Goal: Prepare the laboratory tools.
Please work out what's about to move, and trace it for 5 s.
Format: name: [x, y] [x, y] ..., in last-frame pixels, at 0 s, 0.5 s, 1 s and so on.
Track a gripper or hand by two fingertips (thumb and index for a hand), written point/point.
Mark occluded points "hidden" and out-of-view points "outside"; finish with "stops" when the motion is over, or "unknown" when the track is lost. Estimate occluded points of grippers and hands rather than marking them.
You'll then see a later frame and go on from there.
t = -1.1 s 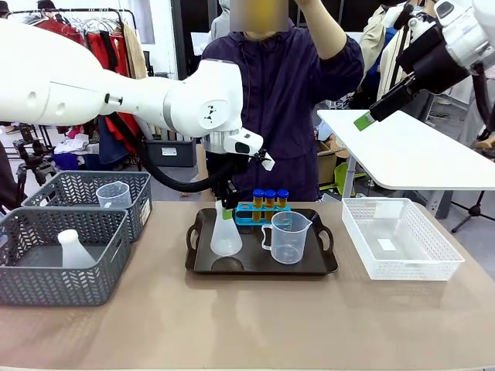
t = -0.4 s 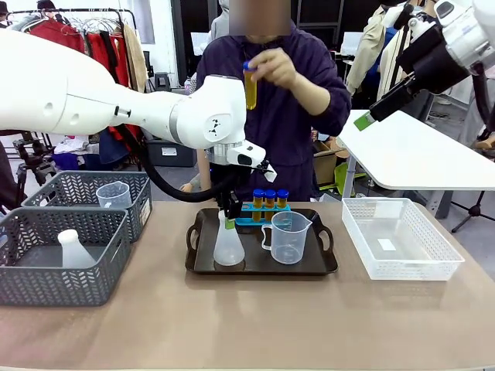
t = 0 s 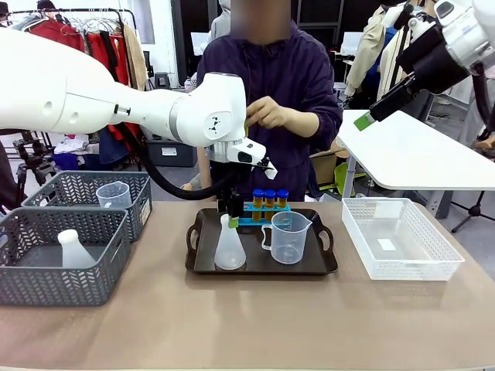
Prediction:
blue-capped test tube of amber liquid: [244, 131] [241, 162] [245, 191] [245, 206] stops
hand on the right: [248, 117]/[242, 114] [246, 148]/[239, 145] [248, 175]/[241, 175] [249, 190]/[242, 193] [294, 160]/[301, 165] [318, 187]/[325, 192] [319, 199]/[325, 203] outside outside outside outside
hand on the left: outside [213, 204]/[209, 211] [215, 204]/[210, 211] [218, 203]/[213, 210] [227, 201]/[222, 209] [227, 200]/[222, 208] [226, 197]/[221, 206] outside outside outside outside
robot's left gripper: [233, 226]/[224, 212] [234, 216]/[223, 199] [233, 209]/[221, 193] [226, 193]/[213, 180] [221, 185]/[210, 172] [223, 185]/[212, 172] [208, 144]/[202, 138] [188, 114]/[189, 106] [179, 102]/[181, 94] stops

